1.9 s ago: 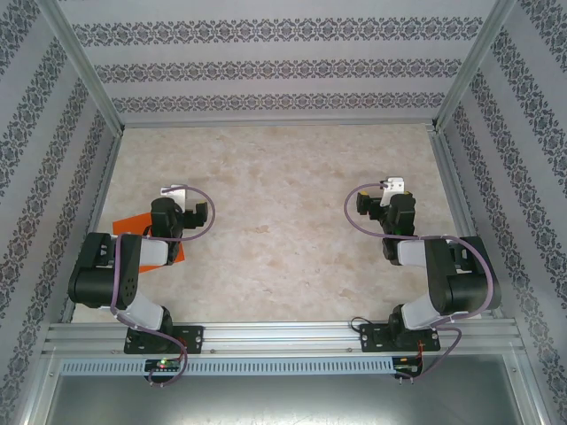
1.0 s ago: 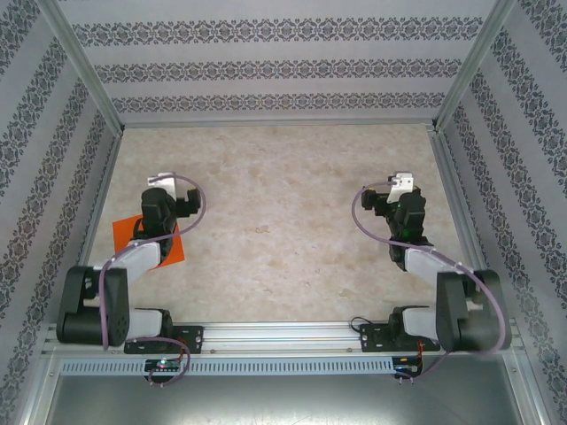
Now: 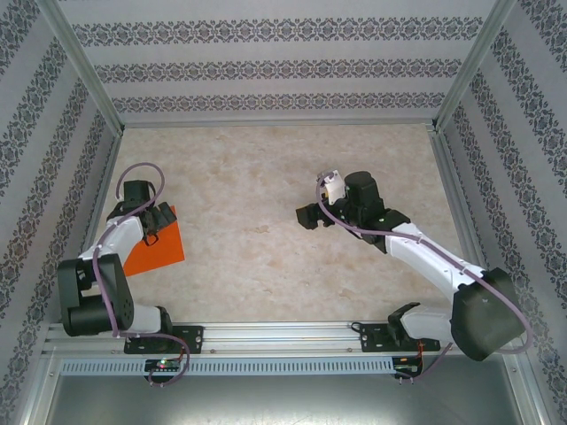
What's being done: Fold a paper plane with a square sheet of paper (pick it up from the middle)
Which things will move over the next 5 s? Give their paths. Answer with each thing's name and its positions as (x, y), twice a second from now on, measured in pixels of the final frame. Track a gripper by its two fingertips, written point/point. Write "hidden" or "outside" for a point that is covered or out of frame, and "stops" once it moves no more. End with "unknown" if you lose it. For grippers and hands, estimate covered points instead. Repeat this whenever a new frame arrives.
orange square paper sheet: (148, 241) (154, 236) (161, 231) (170, 227) (184, 229) (219, 228) (248, 235) (256, 238) (257, 238) (263, 236) (268, 235)
robot's left gripper: (137, 233)/(165, 217) (146, 235)/(171, 219) (154, 229)/(180, 214) (170, 224)/(199, 215) (184, 230)/(213, 223) (215, 231)/(243, 223) (247, 237)/(274, 224) (256, 234)/(283, 219) (233, 247)/(263, 241) (243, 245)/(273, 239) (250, 238)/(280, 234)
robot's right gripper: (298, 210)/(322, 197) (297, 208)/(321, 196) (304, 203)/(329, 193) (315, 204)/(340, 198) (325, 206)/(350, 202) (332, 206)/(356, 203) (338, 211)/(361, 213) (335, 212)/(356, 216) (319, 229)/(342, 230) (321, 232)/(346, 233) (315, 233)/(341, 232)

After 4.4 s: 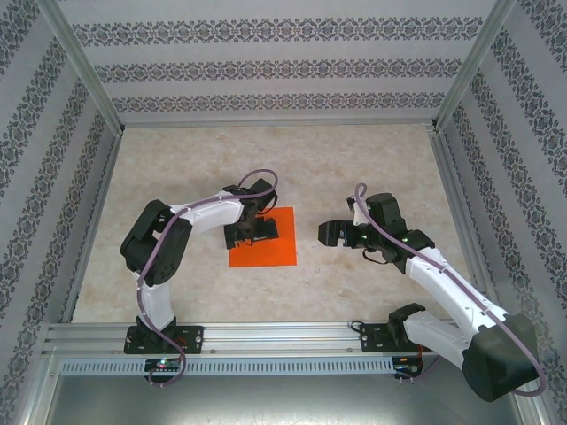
orange square paper sheet: (262, 236) (267, 236) (272, 235) (276, 234) (276, 234) (276, 233) (273, 232) (271, 231) (261, 223) (256, 223) (263, 237)
robot's left gripper: (240, 246)/(269, 239) (253, 241)/(283, 236) (224, 232)/(253, 230) (218, 241)/(245, 238) (212, 247)/(240, 245) (212, 248)/(240, 245) (213, 249)/(241, 246) (211, 249)/(239, 246) (207, 246)/(235, 242) (219, 236)/(243, 227) (240, 238)/(255, 231)
robot's right gripper: (320, 232)/(344, 232) (318, 232)/(344, 233) (295, 230)/(324, 227) (272, 229)/(302, 228) (266, 232)/(293, 231) (267, 232)/(291, 230) (269, 230)/(285, 228) (274, 229)/(278, 229) (262, 217)/(265, 217) (258, 223)/(262, 224) (268, 234)/(272, 235)

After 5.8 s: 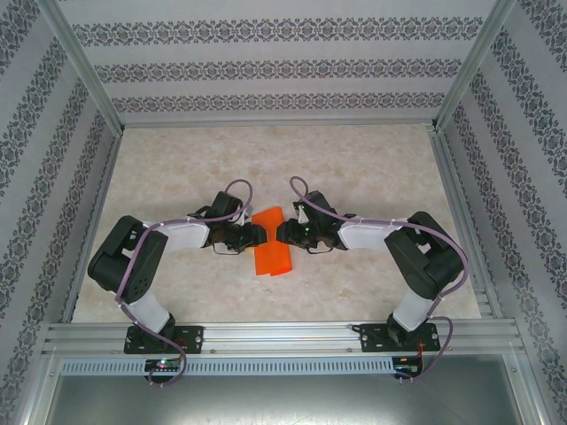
orange square paper sheet: (271, 241) (276, 240) (279, 241) (282, 241) (280, 242) (275, 241) (272, 240) (269, 234) (267, 227) (277, 223) (288, 233)
robot's left gripper: (258, 245)/(267, 241) (262, 243)/(272, 239) (264, 240)/(275, 236) (267, 235)/(277, 231) (270, 236)/(280, 232) (272, 235)/(282, 232) (266, 234)/(278, 231) (253, 226)/(268, 223) (237, 226)/(253, 219) (239, 227)/(253, 219) (234, 229)/(249, 221)
robot's right gripper: (278, 237)/(286, 239) (286, 238)/(296, 239) (292, 241)/(300, 241) (296, 241)/(303, 241) (294, 241)/(302, 241) (286, 236)/(296, 238) (281, 237)/(292, 238) (276, 235)/(281, 236) (273, 223)/(276, 225) (283, 218)/(288, 220) (290, 230)/(298, 229)

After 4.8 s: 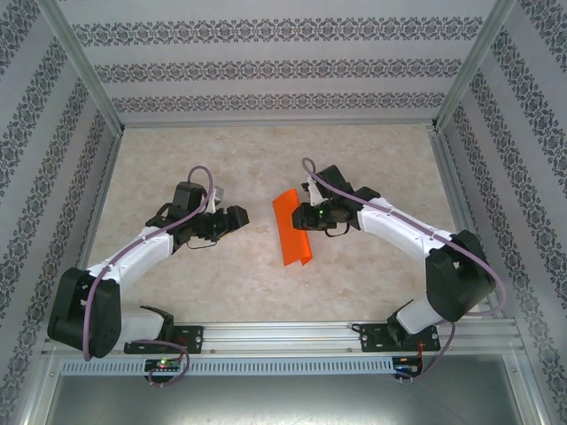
orange square paper sheet: (292, 227) (283, 243) (260, 257) (260, 257) (260, 257) (264, 255) (265, 254) (265, 253) (264, 254) (266, 254) (270, 252)
robot's left gripper: (234, 228)/(249, 220) (234, 231)/(249, 223) (232, 234)/(248, 226) (203, 237)/(222, 227) (195, 241)/(214, 230) (196, 242)/(215, 230) (198, 242)/(217, 231) (201, 242)/(219, 231) (202, 243)/(220, 231) (203, 242)/(221, 230) (207, 231)/(223, 220)
robot's right gripper: (295, 224)/(301, 224) (282, 238)/(296, 236) (276, 238)/(295, 233) (250, 262)/(270, 253) (246, 266)/(265, 256) (250, 265)/(269, 255) (254, 262)/(273, 252) (258, 261)/(273, 252) (261, 258)/(271, 253) (256, 250)/(262, 247) (263, 239)/(268, 240)

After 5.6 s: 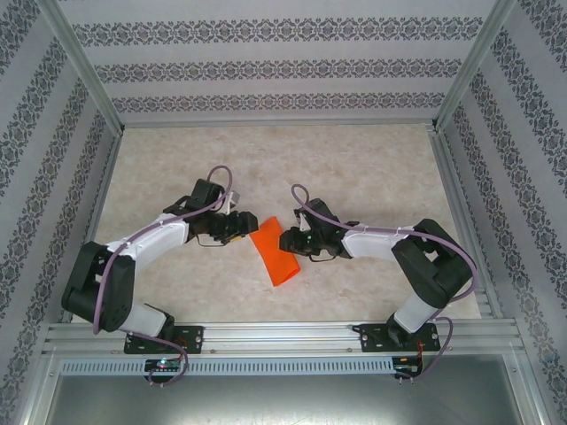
orange square paper sheet: (275, 251) (280, 251) (282, 251) (282, 250) (285, 249) stops
robot's left gripper: (245, 235)/(259, 229) (260, 237)/(271, 234) (266, 238)/(273, 236) (268, 236)/(276, 235) (272, 235)/(279, 233) (275, 230)/(284, 229) (272, 224)/(282, 223) (269, 224)/(279, 224) (264, 227)/(274, 226) (258, 226)/(269, 225) (255, 227)/(266, 226)
robot's right gripper: (280, 245)/(286, 247) (285, 247)/(293, 249) (285, 247)/(294, 249) (287, 241)/(300, 241) (287, 245)/(299, 243) (291, 245)/(300, 244) stops

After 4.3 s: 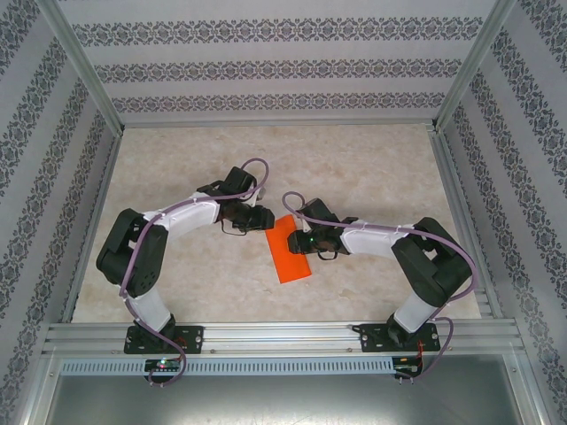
robot's left gripper: (261, 227)/(272, 226) (256, 227)/(268, 225) (254, 229)/(266, 227) (258, 227)/(269, 225) (265, 231)/(272, 228) (272, 238)/(275, 237) (274, 243)/(276, 242) stops
robot's right gripper: (292, 245)/(302, 244) (291, 246)/(301, 244) (292, 246)/(302, 244) (291, 246)/(302, 244) (291, 246)/(301, 244) (291, 246)/(302, 244) (291, 246)/(302, 244) (293, 240)/(307, 238) (288, 241)/(291, 241) (292, 245)/(295, 245) (290, 236)/(292, 237)

